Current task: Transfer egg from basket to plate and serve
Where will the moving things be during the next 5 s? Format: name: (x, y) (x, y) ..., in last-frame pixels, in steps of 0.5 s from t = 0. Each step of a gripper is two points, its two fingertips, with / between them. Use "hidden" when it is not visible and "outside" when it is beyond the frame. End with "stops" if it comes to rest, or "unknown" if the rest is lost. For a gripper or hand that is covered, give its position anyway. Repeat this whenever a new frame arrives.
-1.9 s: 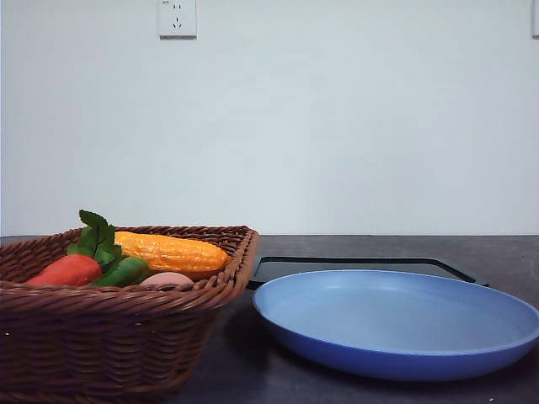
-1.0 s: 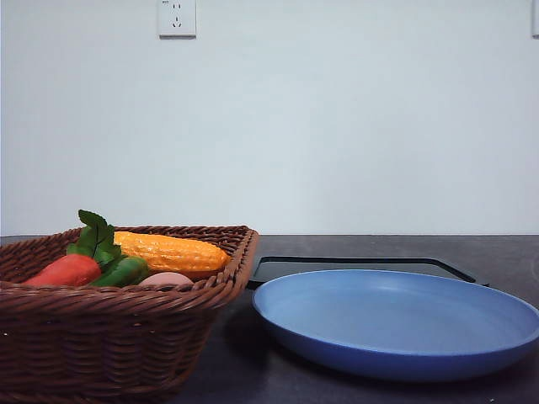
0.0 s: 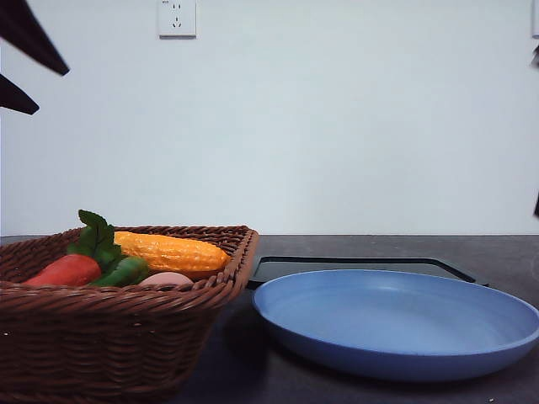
brown egg: (167, 294) (167, 294) (167, 294) (167, 294) (167, 294) (167, 294) (165, 294) (207, 233) (300, 102) (335, 101) (350, 152)
blue plate: (397, 324) (397, 324) (402, 324) (411, 299) (419, 283) (425, 283) (428, 281) (423, 260) (411, 224) (406, 215) (402, 216)
robot's left gripper: (37, 103)/(63, 68) (41, 99)/(68, 63) (42, 100)/(72, 59) (96, 133)/(133, 88) (154, 230)/(202, 209) (153, 309)/(205, 296) (158, 335)/(189, 329) (153, 284)/(179, 281) (291, 99)/(318, 82) (364, 163)/(396, 149) (360, 195)/(409, 179)
robot's right gripper: (537, 219)/outside (486, 307)/(516, 322) (490, 325)/(490, 325) (504, 275)/(504, 275) (515, 253)/(515, 253) (520, 256)/(520, 256) (520, 256)/(520, 256) outside (514, 210)/(514, 210) (501, 208)/(501, 208) (508, 213)/(508, 213)

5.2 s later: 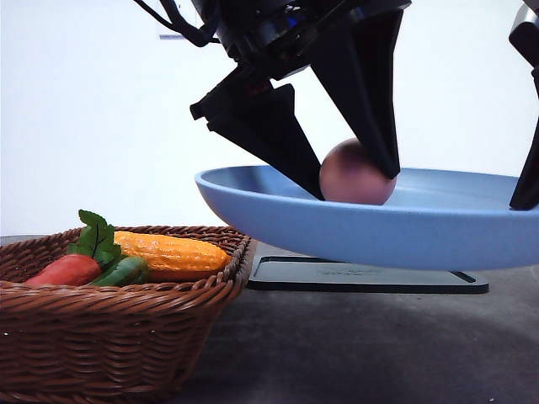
brown egg: (357, 175) (354, 184) (352, 193) (339, 222) (326, 248) (322, 253) stops
blue plate: (401, 216) (392, 213) (383, 210) (373, 228) (361, 255) (359, 260) stops
robot's left gripper: (361, 196)/(411, 179) (346, 181)/(408, 157) (256, 52)/(311, 9) outside outside outside outside outside (56, 54)/(56, 54) (25, 87)/(25, 87) (18, 77)/(18, 77)
robot's right gripper: (506, 210)/(506, 210) (513, 212)/(513, 212) (477, 206)/(477, 206) (438, 211)/(438, 211) (422, 265)/(422, 265) (411, 251)/(428, 262) (475, 183)/(475, 183) (455, 63)/(455, 63) (453, 81)/(453, 81) (452, 92)/(452, 92) (452, 92)/(452, 92)

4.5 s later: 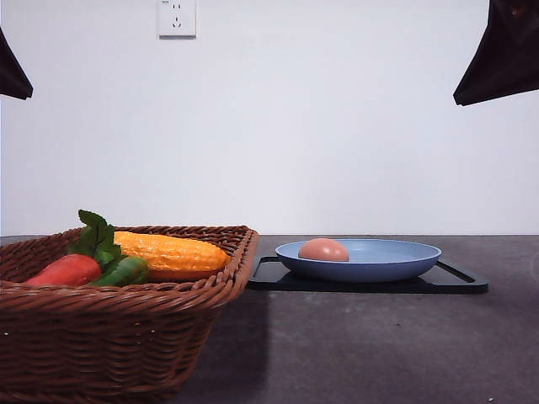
robot's left gripper: (25, 87)/(25, 87) (18, 77)/(18, 77) outside outside outside stops
robot's right gripper: (452, 92)/(452, 92) (452, 92)/(452, 92) (452, 92)/(452, 92) (452, 92)/(452, 92) (452, 92)/(452, 92) (452, 92)/(452, 92) (485, 62)/(485, 62) outside outside outside outside

